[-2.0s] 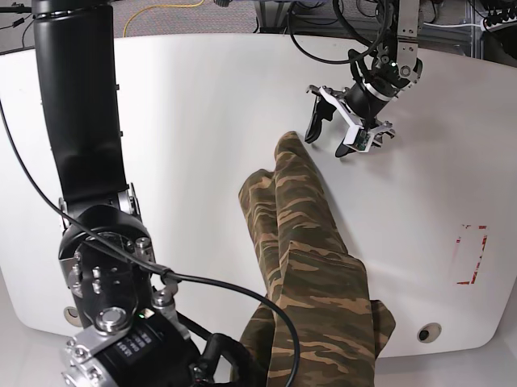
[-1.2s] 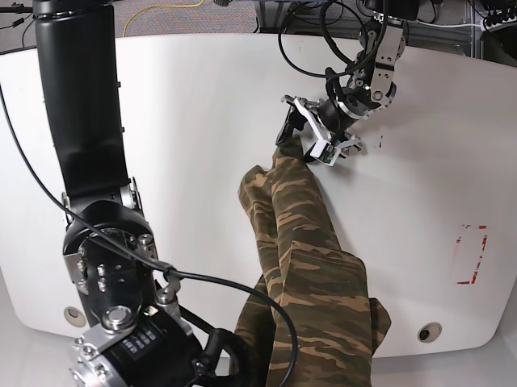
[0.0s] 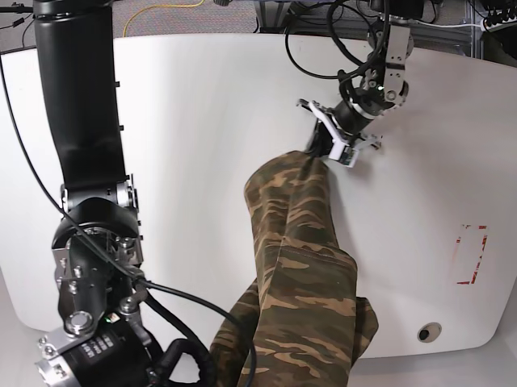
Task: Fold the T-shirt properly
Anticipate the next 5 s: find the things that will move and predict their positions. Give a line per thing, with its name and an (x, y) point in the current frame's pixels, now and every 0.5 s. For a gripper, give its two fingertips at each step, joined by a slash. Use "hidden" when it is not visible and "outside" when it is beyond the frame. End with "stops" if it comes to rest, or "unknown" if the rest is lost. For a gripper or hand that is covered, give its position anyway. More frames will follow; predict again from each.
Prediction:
camouflage T-shirt: (297, 293) (285, 291) (284, 300) (308, 326) (332, 345) (353, 361) (317, 315) (295, 256) (279, 202) (284, 187) (287, 175)
robot's left gripper: (311, 160)/(309, 159) (393, 194)/(391, 193) (482, 230)/(479, 230) outside outside outside outside (500, 234)/(498, 233) (477, 142)/(476, 141) (487, 119)/(485, 118) (488, 110)/(486, 109)
robot's right gripper: outside outside outside outside outside outside outside (84, 278)/(81, 279) (111, 185)/(109, 186) (119, 133)/(117, 134) (126, 112)/(124, 112)

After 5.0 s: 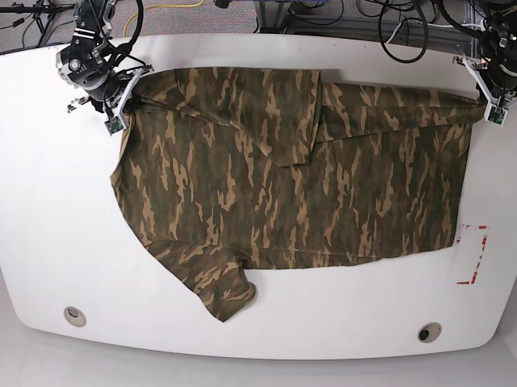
robot's left gripper: (488, 110)/(486, 109) (500, 113)/(477, 104) (504, 116)/(480, 107) outside/(495, 118) outside/(505, 114) outside/(509, 114) outside/(513, 113) outside/(513, 109) outside/(512, 110) outside/(497, 113) (508, 96)/(488, 99)
robot's right gripper: (126, 112)/(124, 112) (130, 109)/(106, 118) (128, 135)/(89, 144) (120, 139)/(81, 146) (178, 127)/(140, 140) (241, 125)/(206, 150) (284, 119)/(256, 148) (279, 117)/(261, 136) (263, 129)/(263, 130) (253, 131)/(252, 131) (252, 128)/(252, 128)

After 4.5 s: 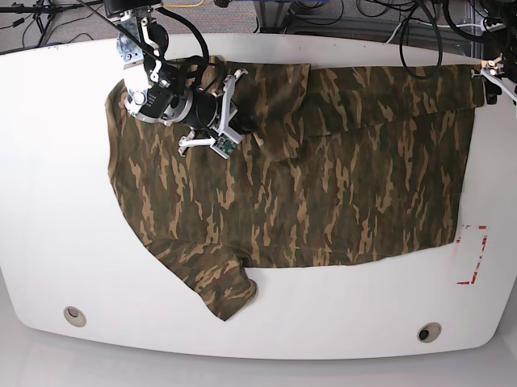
robot's left gripper: outside/(496, 112) (507, 93)/(487, 96) (498, 95)/(475, 99) (485, 101)/(473, 103) (491, 105)/(479, 106) (491, 104)/(481, 105) (499, 115)/(475, 118) (496, 117)/(472, 119) (492, 111)/(468, 113) (481, 112)/(464, 112) (475, 108)/(473, 108)

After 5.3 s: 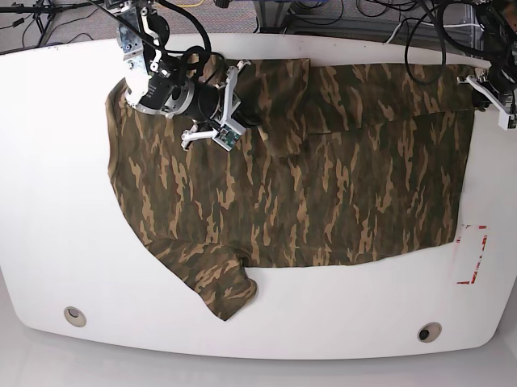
robot's left gripper: (478, 110)/(477, 110) (488, 125)/(487, 125) (490, 137)/(489, 137) (478, 173)/(477, 172) (472, 176)/(470, 176) (468, 174)/(466, 173) (468, 171)/(467, 171) (468, 171)/(467, 171) (468, 169)/(466, 169) (467, 166)/(465, 166) (463, 170)/(462, 170)
robot's right gripper: (257, 126)/(256, 127) (250, 132)/(249, 133) (205, 153)/(205, 153) (192, 155)/(192, 156) (219, 146)/(204, 160) (285, 101)/(259, 139) (282, 98)/(259, 133) (279, 83)/(258, 117) (274, 96)/(269, 102) (264, 98)/(263, 101) (223, 123)/(221, 125)

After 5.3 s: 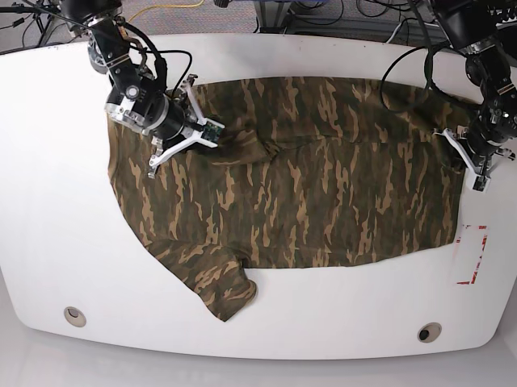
camouflage T-shirt: (282, 179) (281, 181) (278, 188) stops
robot's left gripper: (455, 175)/(454, 174) (453, 175)/(452, 174) (454, 171)/(453, 171) (456, 167)/(455, 167) (459, 173)/(456, 172) (464, 173)/(452, 170) (471, 180)/(448, 174) (463, 159)/(439, 152) (446, 136)/(432, 133) (448, 139)/(435, 135) (452, 138)/(438, 135)
robot's right gripper: (204, 143)/(203, 146) (181, 172)/(180, 174) (168, 201)/(167, 203) (177, 211)/(176, 214) (171, 224)/(168, 228) (171, 229)/(140, 263) (128, 190)/(86, 210) (138, 127)/(96, 137) (141, 119)/(100, 130) (133, 117)/(118, 121) (108, 130)/(104, 131)

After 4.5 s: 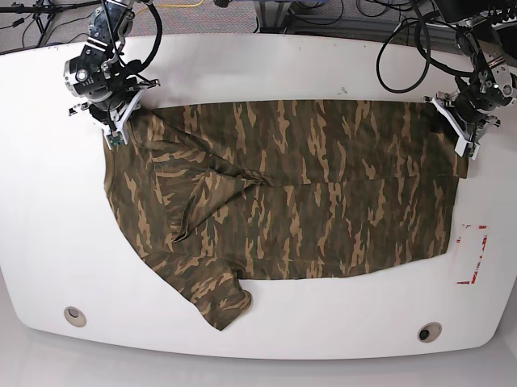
camouflage T-shirt: (279, 193) (281, 190) (282, 187) (284, 185) (284, 185) (285, 186) (285, 187) (285, 180) (283, 165) (281, 153) (278, 147)
robot's left gripper: (448, 139)/(435, 135) (452, 138)/(438, 135) (458, 138)/(445, 135) (460, 141)/(438, 134) (460, 141)/(444, 136) (489, 140)/(464, 135) (490, 131)/(467, 129) (472, 135)/(467, 134) (472, 111)/(467, 110) (466, 84)/(461, 83) (478, 87)/(457, 81)
robot's right gripper: (133, 117)/(118, 121) (108, 130)/(104, 131) (100, 142)/(83, 147) (131, 129)/(96, 139) (153, 110)/(120, 118) (158, 114)/(126, 121) (154, 116)/(131, 121) (149, 118)/(142, 120) (140, 98)/(134, 100) (133, 74)/(126, 76) (136, 67)/(108, 77)

